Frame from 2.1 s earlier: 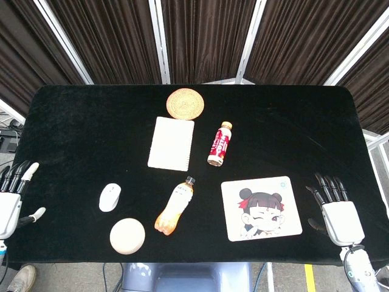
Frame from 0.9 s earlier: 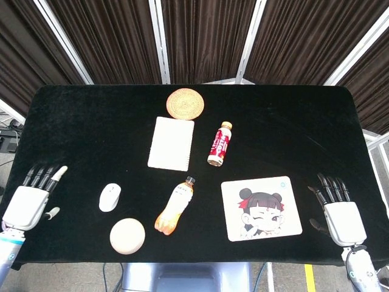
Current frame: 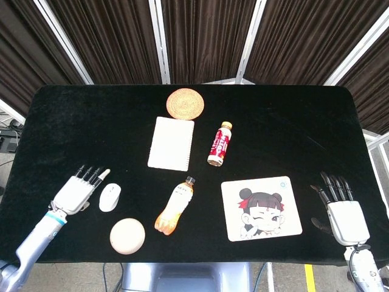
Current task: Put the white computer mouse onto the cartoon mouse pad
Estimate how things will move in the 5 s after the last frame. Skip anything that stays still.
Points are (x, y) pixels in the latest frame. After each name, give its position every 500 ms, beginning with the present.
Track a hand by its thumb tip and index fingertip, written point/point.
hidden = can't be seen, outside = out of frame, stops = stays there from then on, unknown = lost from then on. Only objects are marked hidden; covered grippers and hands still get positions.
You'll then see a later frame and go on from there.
white computer mouse: (110, 197) (111, 197) (119, 199) (122, 198) (123, 195) (128, 192) (156, 181) (182, 179) (180, 171) (197, 177) (220, 187)
left robot hand: (89, 203)/(109, 170) (102, 199)/(124, 170) (114, 198)/(133, 180) (116, 200)/(131, 189) (117, 198)/(132, 188) (122, 195)/(137, 185) (149, 186)/(166, 175) (176, 184)/(193, 173) (174, 176)/(192, 167) (191, 183)/(208, 176) (215, 194)/(233, 188)
right robot hand: (312, 218)/(311, 186) (314, 217)/(313, 184) (313, 217)/(312, 185) (312, 218)/(312, 185) (312, 218)/(312, 185) (313, 218)/(313, 184) (321, 214)/(324, 180) (329, 211)/(335, 177) (331, 209)/(338, 176) stops

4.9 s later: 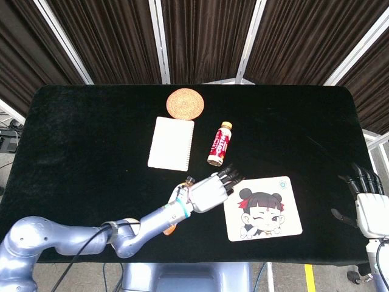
white computer mouse: (219, 186) (223, 192) (221, 202) stops
left robot hand: (214, 193)/(232, 187) (217, 196)/(237, 188) (216, 191)/(232, 173) (126, 182)/(143, 148) (66, 200)/(67, 157) (45, 201)/(37, 157) (37, 197)/(27, 153) (34, 195)/(23, 151) (31, 194)/(19, 149) stops
right robot hand: (332, 209)/(339, 176) (334, 209)/(341, 175) (334, 210)/(341, 176) (328, 210)/(333, 176) (300, 208)/(299, 171) (250, 210)/(234, 178) (235, 210)/(216, 184) (232, 212)/(214, 189) (228, 214)/(212, 192) (227, 214)/(212, 194) (230, 212)/(214, 193)

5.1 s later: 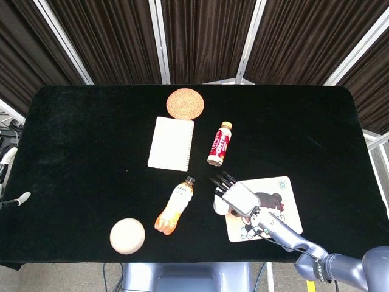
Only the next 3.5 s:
white computer mouse: (222, 201) (223, 202) (226, 203) (237, 202) (251, 203) (254, 208) (253, 209) (253, 205)
left robot hand: (30, 193)/(16, 148) (30, 193)/(16, 148) (31, 193)/(17, 148) (32, 193)/(19, 148) (34, 193)/(22, 148) (36, 193)/(25, 148) stops
right robot hand: (231, 212)/(215, 192) (230, 212)/(214, 193) (233, 213)/(217, 194) (244, 212)/(229, 192) (258, 211)/(240, 194) (262, 215)/(242, 201) (268, 214)/(249, 197) (278, 208)/(262, 184)

